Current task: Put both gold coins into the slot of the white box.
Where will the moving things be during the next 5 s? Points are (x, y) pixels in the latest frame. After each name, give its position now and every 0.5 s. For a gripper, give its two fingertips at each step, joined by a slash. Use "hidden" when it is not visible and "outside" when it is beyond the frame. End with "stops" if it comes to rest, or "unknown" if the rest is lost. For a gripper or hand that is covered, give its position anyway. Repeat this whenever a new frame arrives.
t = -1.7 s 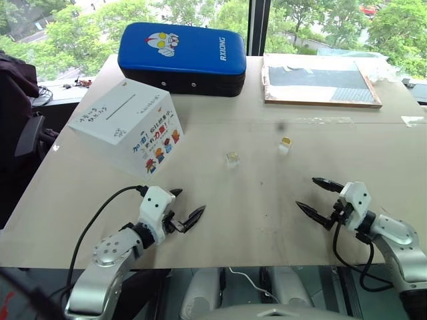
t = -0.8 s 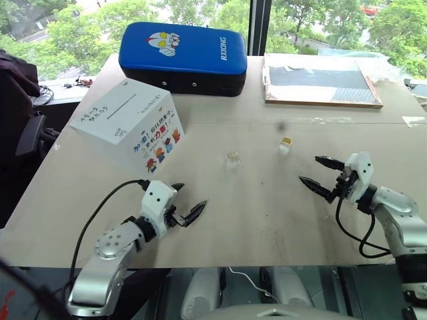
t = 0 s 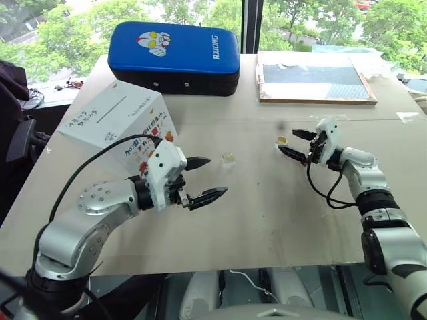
gold coin: (282, 141) (274, 128) (266, 115) (235, 102) (222, 104) (224, 102) (205, 84) (150, 75) (113, 102) (102, 111) (98, 113)
left gripper: (211, 160)/(228, 189) (217, 144)/(235, 163) (224, 127)/(242, 137) (218, 112)/(221, 105) (220, 108)/(220, 101) (222, 104)/(221, 99) (201, 83)/(199, 81) (148, 72)/(148, 71) (111, 98)/(112, 100) (101, 108)/(102, 109) (106, 116)/(108, 119)
right gripper: (292, 131)/(278, 146) (280, 121)/(271, 129) (268, 110)/(265, 113) (237, 99)/(235, 98) (226, 101)/(223, 101) (223, 102)/(220, 101) (237, 100)/(229, 105) (254, 96)/(240, 118) (245, 92)/(231, 129) (245, 93)/(230, 129) (245, 97)/(229, 132)

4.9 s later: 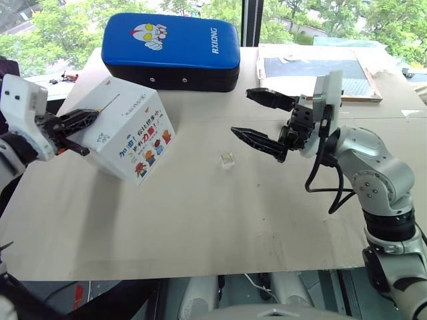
gold coin: (228, 159) (227, 157) (225, 155) (225, 155) (223, 150) (214, 129) (199, 116) (199, 114) (199, 113) (201, 114) (203, 116)
left gripper: (98, 111)/(99, 112) (135, 140)/(140, 148) (173, 169)/(181, 184) (170, 167)/(179, 180) (169, 159)/(180, 170) (177, 134)/(187, 140) (191, 106)/(196, 106) (192, 107)/(195, 104) (193, 109)/(193, 103) (196, 108)/(197, 104) (200, 109)/(199, 107)
right gripper: (246, 93)/(231, 129) (241, 115)/(224, 144) (236, 137)/(217, 159) (229, 145)/(219, 157) (224, 146)/(222, 148) (215, 126)/(213, 128) (202, 114)/(199, 114) (202, 113)/(200, 113) (203, 111)/(200, 111) (204, 112)/(201, 112) (204, 113)/(200, 115)

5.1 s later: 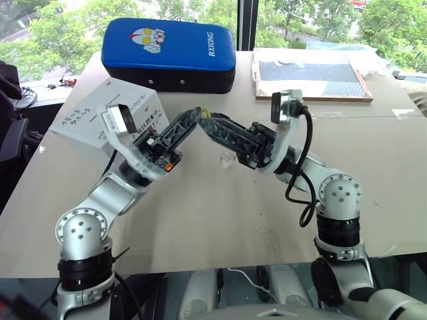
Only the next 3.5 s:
gold coin: (204, 116) (141, 92) (88, 75) (95, 91) (103, 107) hidden hidden hidden
left gripper: (201, 109)/(200, 107) (140, 84)/(140, 84) (88, 67)/(89, 68) (96, 85)/(97, 86) (103, 103)/(105, 105) (98, 103)/(105, 106) (100, 105)/(126, 114) (195, 140)/(213, 155)
right gripper: (209, 114)/(197, 118) (217, 100)/(203, 121) (225, 89)/(208, 124) (226, 91)/(208, 124) (226, 93)/(207, 124) (225, 91)/(207, 123) (232, 96)/(214, 128) (270, 141)/(255, 167)

